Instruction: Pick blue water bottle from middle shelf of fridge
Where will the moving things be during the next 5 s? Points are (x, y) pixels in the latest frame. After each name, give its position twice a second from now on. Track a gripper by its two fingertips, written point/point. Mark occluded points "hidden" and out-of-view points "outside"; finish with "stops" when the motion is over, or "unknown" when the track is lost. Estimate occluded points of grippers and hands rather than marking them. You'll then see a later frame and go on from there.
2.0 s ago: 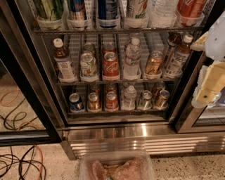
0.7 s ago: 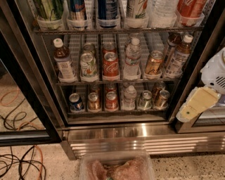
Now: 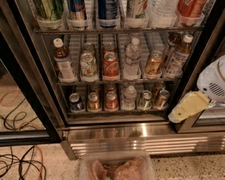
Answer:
robot gripper: (171, 119)/(199, 76) (163, 112)/(196, 82) (161, 110)/(195, 85) (159, 106)/(193, 85) (154, 95)/(184, 80) (155, 87)/(183, 75) (160, 81)/(187, 72) (165, 76)/(189, 70) (166, 72)/(190, 68) (166, 69)/(189, 65) (166, 66)/(189, 64)

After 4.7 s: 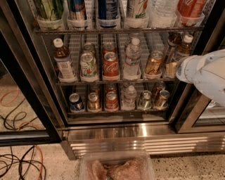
robot gripper: (166, 67)/(189, 65) (166, 66)/(189, 64) (166, 64)/(188, 62) (167, 63)/(188, 61) (167, 61)/(188, 60) (168, 60)/(187, 60) (167, 59)/(187, 58) (166, 57)/(186, 57) (165, 57)/(186, 57) (162, 57)/(185, 56) (158, 57)/(184, 56)

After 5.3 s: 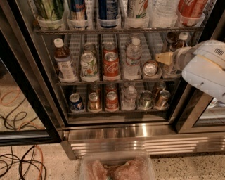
robot gripper: (156, 58)/(184, 56) (157, 57)/(184, 56) (160, 57)/(184, 56) (164, 57)/(185, 56) (165, 58)/(185, 57) (165, 59)/(185, 58) (164, 59)/(184, 59) (164, 60)/(184, 60) (165, 62)/(185, 61) stops

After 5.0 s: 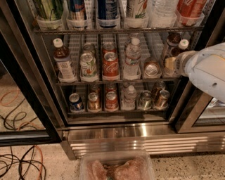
blue-labelled bottle of brown drink: (176, 59) (176, 59) (176, 59) (176, 58) (176, 58) (176, 55) (175, 51) (173, 54) (173, 59) (171, 64) (170, 75)
brown tea bottle with white cap: (171, 47) (171, 47) (171, 47) (171, 47) (171, 47) (171, 48) (172, 50) (176, 54) (178, 57) stops
robot gripper: (165, 62)/(185, 62) (165, 62)/(185, 61) (166, 61)/(185, 61) (166, 61)/(185, 61) (166, 60)/(185, 60) (165, 58)/(185, 57) (164, 55)/(184, 54) (162, 57)/(182, 55) (162, 62)/(182, 59) (161, 66)/(182, 63) (160, 77)/(182, 71)

